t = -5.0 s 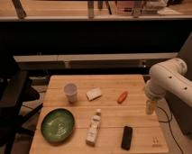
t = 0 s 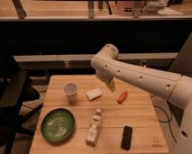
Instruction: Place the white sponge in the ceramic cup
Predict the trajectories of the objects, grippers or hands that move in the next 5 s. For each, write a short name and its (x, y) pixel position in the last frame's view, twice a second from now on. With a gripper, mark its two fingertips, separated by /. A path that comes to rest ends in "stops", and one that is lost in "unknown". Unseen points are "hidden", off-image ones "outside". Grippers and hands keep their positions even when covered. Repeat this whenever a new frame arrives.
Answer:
robot's right gripper: (111, 91)/(95, 78) (109, 90)/(92, 78) (106, 90)/(90, 79) (105, 90)/(88, 80) (104, 90)/(87, 82) (103, 91)/(86, 83) (102, 92)/(86, 84) (102, 93)/(86, 86) (102, 95)/(86, 88) stops

